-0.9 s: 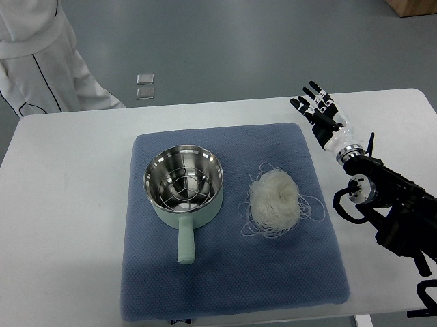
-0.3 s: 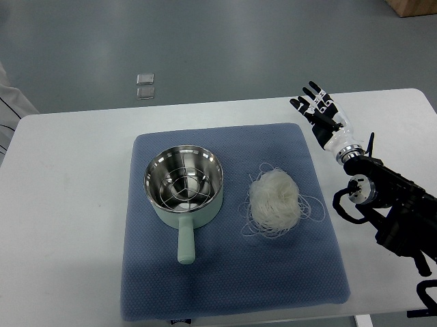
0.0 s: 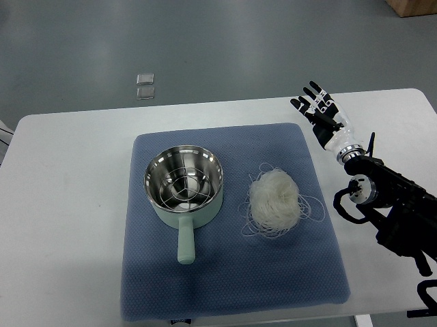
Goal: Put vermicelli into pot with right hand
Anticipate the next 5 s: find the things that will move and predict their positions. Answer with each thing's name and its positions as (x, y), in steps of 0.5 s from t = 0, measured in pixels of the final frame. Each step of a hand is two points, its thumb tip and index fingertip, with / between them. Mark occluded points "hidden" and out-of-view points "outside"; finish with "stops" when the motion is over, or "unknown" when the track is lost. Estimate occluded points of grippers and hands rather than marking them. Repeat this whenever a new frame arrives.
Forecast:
white vermicelli bundle: (274, 200) (274, 200) (274, 200) (274, 200) (274, 200) (274, 200) (274, 201) (274, 202) (276, 206) (276, 204) (274, 188)
black and white robot hand: (292, 101)/(311, 82) (292, 99)/(311, 80) (283, 98)/(301, 74) (296, 125)/(292, 76) (309, 161)/(268, 118) (302, 189)/(252, 162) (298, 200)/(250, 172) (294, 210)/(249, 183) (294, 215)/(256, 195) (286, 206)/(261, 188) (282, 187)/(259, 171)

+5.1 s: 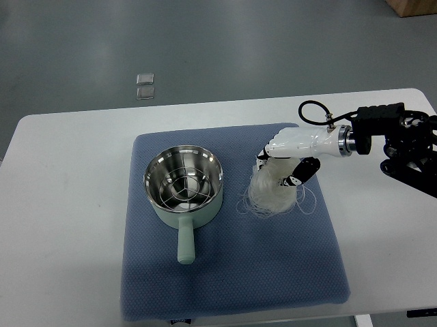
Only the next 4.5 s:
white vermicelli bundle: (274, 184) (261, 148) (216, 129) (182, 153) (177, 173) (177, 181) stops
black and white robot hand: (281, 183)/(258, 168) (270, 146)/(245, 129) (225, 124)/(196, 109) (191, 148)/(163, 133) (187, 167)/(154, 150) (190, 175)/(143, 153) (185, 151)/(137, 117) (205, 103)/(201, 48) (253, 82)/(271, 52) (279, 95)/(298, 77)

